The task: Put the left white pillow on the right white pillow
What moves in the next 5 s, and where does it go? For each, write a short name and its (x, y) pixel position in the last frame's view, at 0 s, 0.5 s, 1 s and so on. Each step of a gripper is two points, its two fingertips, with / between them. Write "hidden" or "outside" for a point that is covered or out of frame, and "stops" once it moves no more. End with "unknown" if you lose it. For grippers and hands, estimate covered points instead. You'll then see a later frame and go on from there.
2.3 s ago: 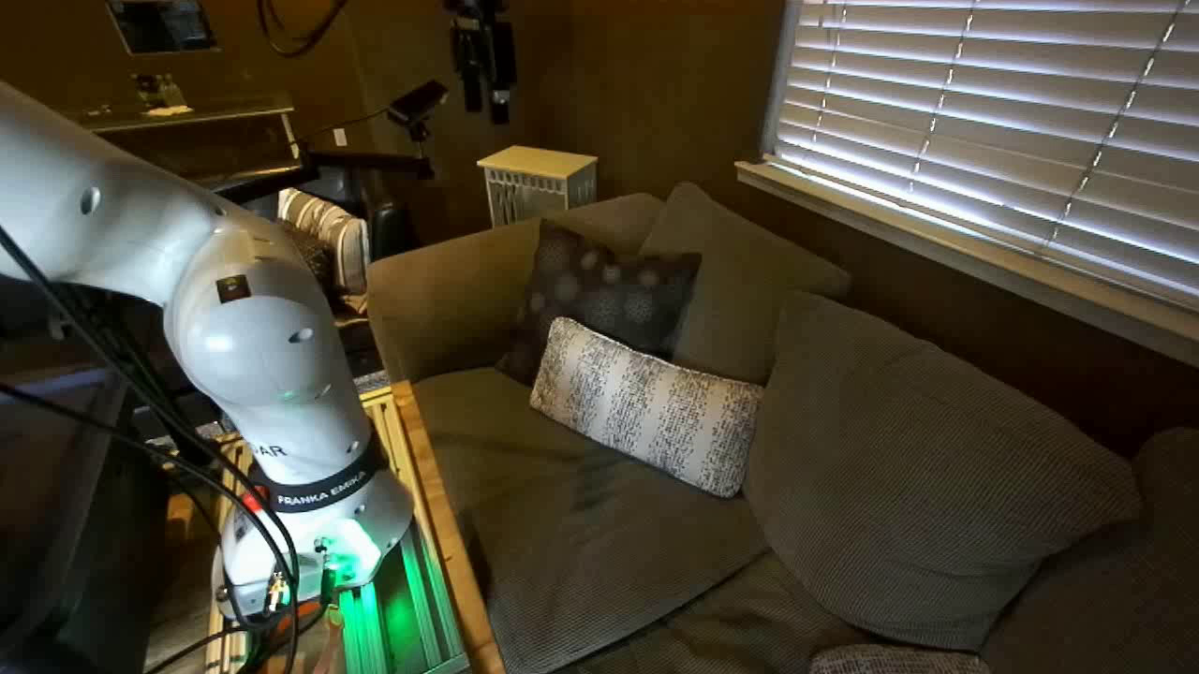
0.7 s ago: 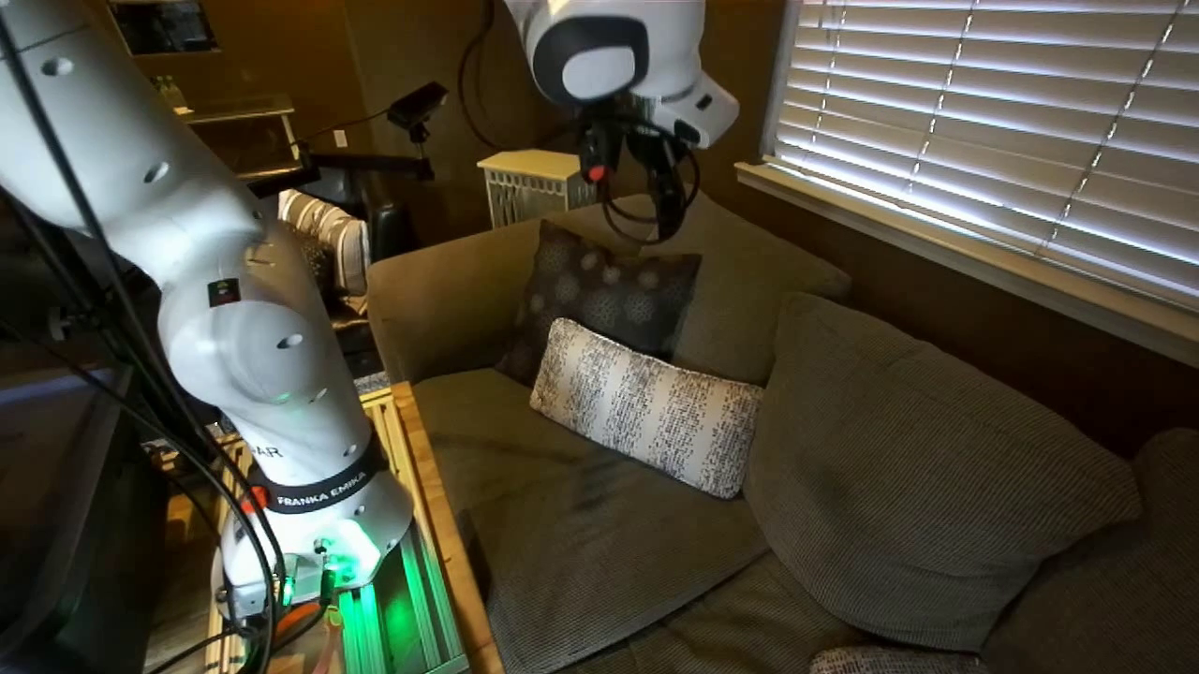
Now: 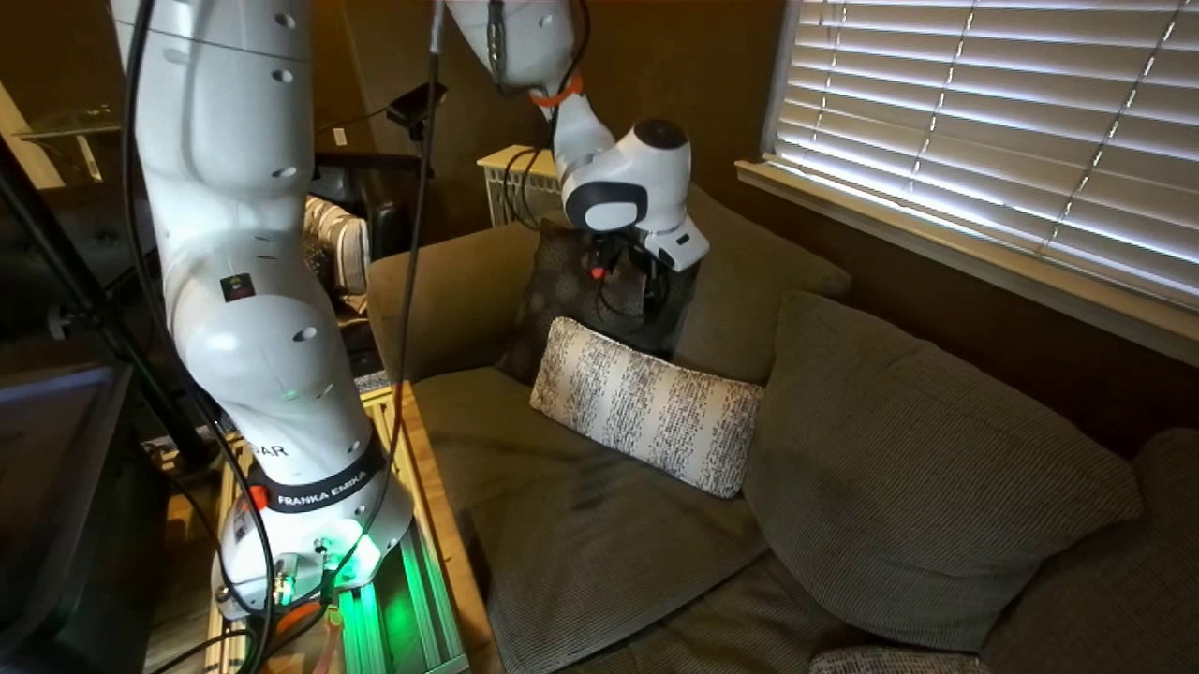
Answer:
white patterned pillow: (646, 406) (646, 406) (646, 406) (646, 406) (646, 406) (646, 406) (646, 406) (646, 404) (649, 399) (652, 387) (644, 375)
gripper: (651, 322)/(652, 286) (651, 327)/(652, 292) (659, 356)/(659, 321) (678, 392)/(674, 360) (686, 398)/(679, 369) (691, 398)/(686, 371) (688, 401)/(686, 380) (685, 392)/(684, 384) (687, 379)/(686, 375) (701, 366)/(700, 361) (705, 357)/(705, 352)

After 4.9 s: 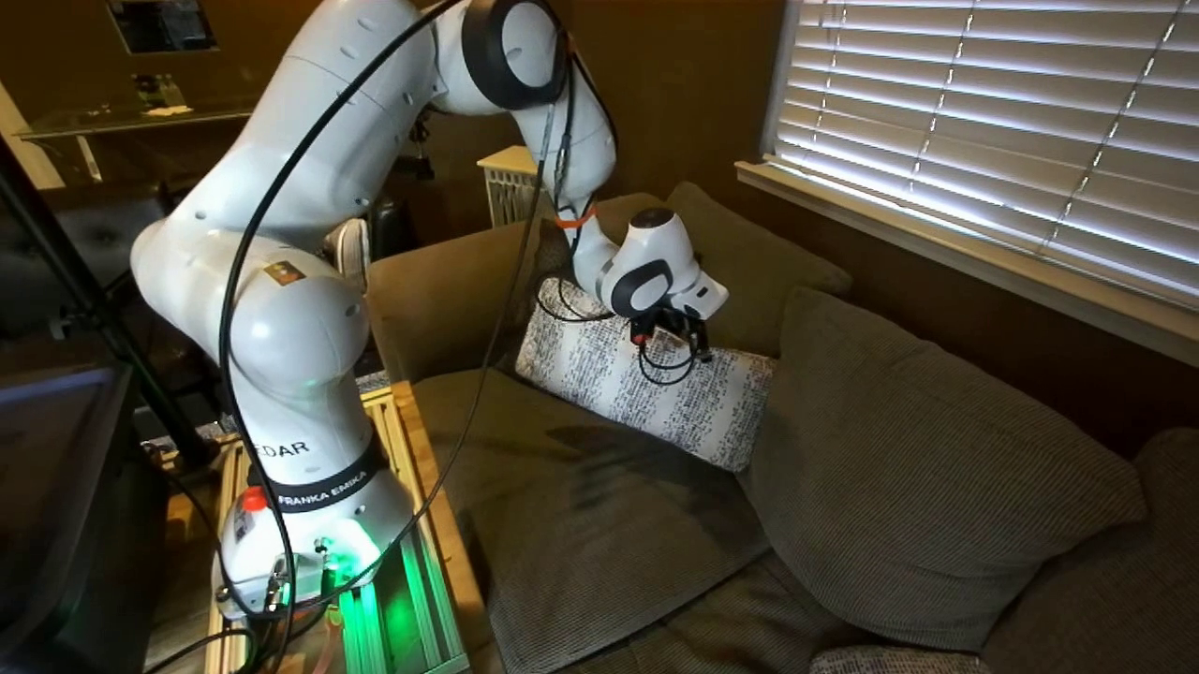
white patterned pillow: (644, 376) (643, 371) (705, 381) (812, 526) (791, 569) (676, 600) stops
gripper: (707, 359)/(706, 353) (698, 348)/(698, 342) (706, 338)/(708, 330) (712, 327)/(714, 319) (749, 366)/(752, 358) (783, 439)/(789, 430) (735, 497)/(754, 480) (709, 544)/(750, 514) (704, 542)/(748, 509) (698, 579)/(739, 548) (690, 636)/(724, 603)

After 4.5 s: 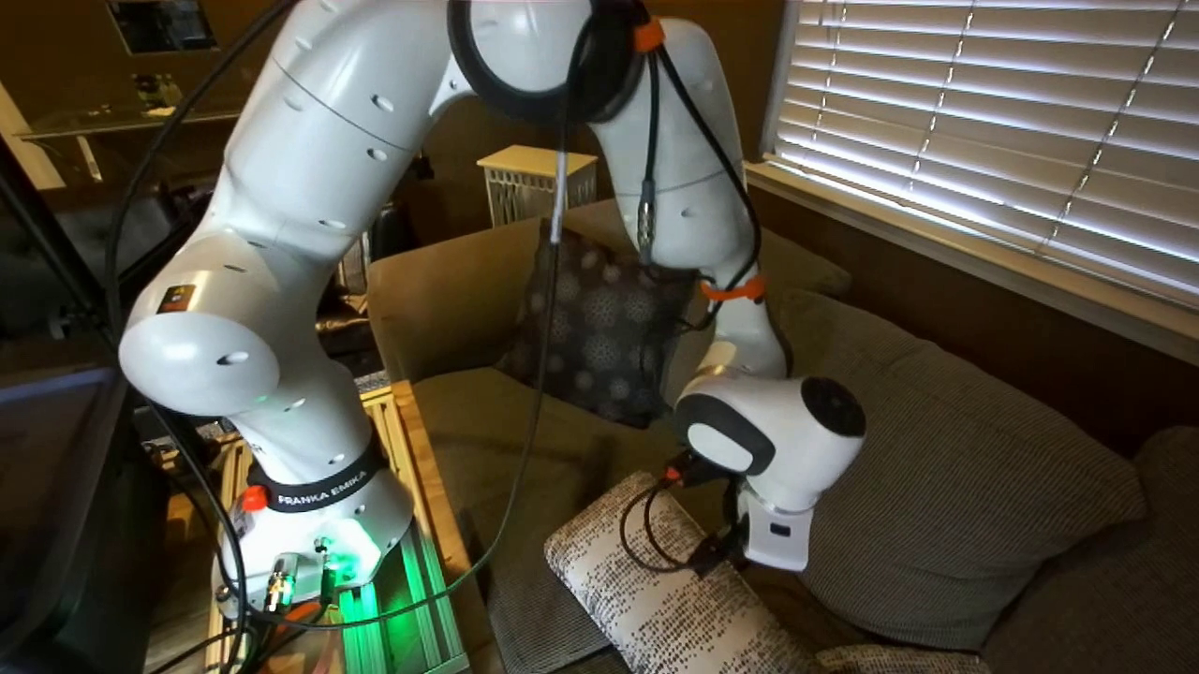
gripper: (700, 574)/(741, 543) (689, 633)/(724, 601) (706, 654)/(729, 625) (713, 654)/(721, 644) (723, 643)/(723, 643) (753, 608)/(753, 608) (751, 605)/(760, 597) (721, 628)/(750, 606) (722, 644)/(745, 626) (735, 637)/(739, 634) (743, 628)/(744, 627)

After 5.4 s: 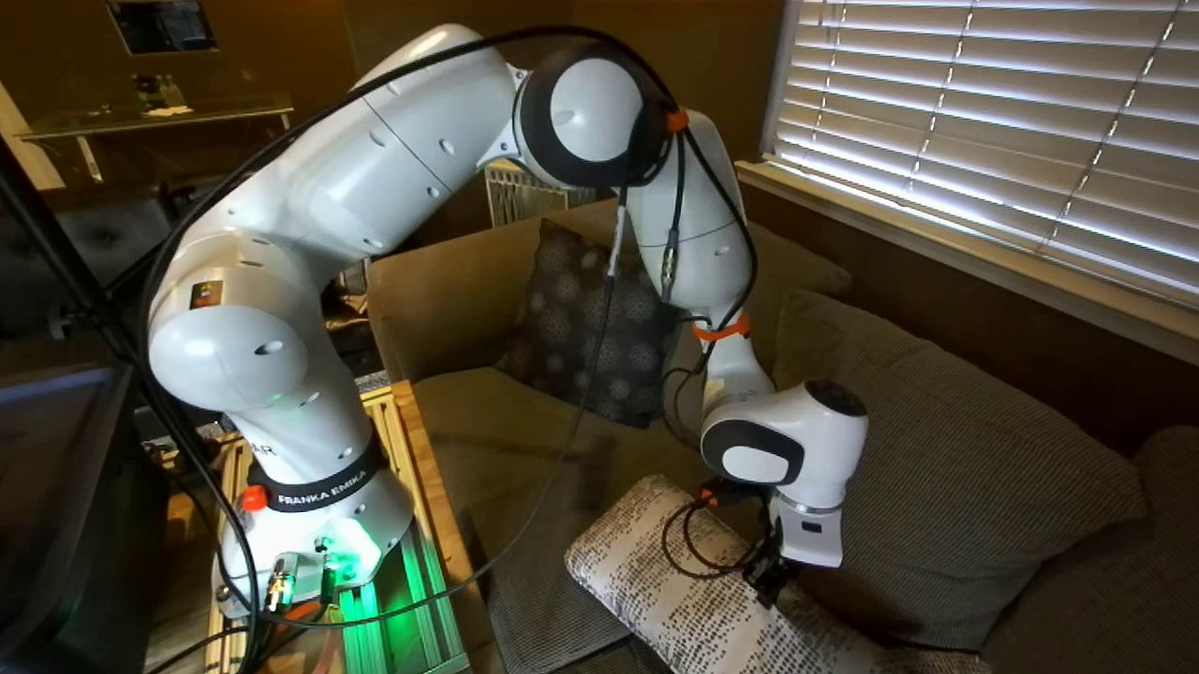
white patterned pillow: (721, 607) (811, 629) (884, 659) (912, 663) (911, 662) (951, 661) (1005, 667) (996, 671) (976, 672) stops
gripper: (765, 605)/(766, 604) (832, 599)/(834, 597) (954, 669)/(956, 667) outside outside outside outside outside outside (1037, 638)/(1040, 568) (900, 556)/(887, 496)

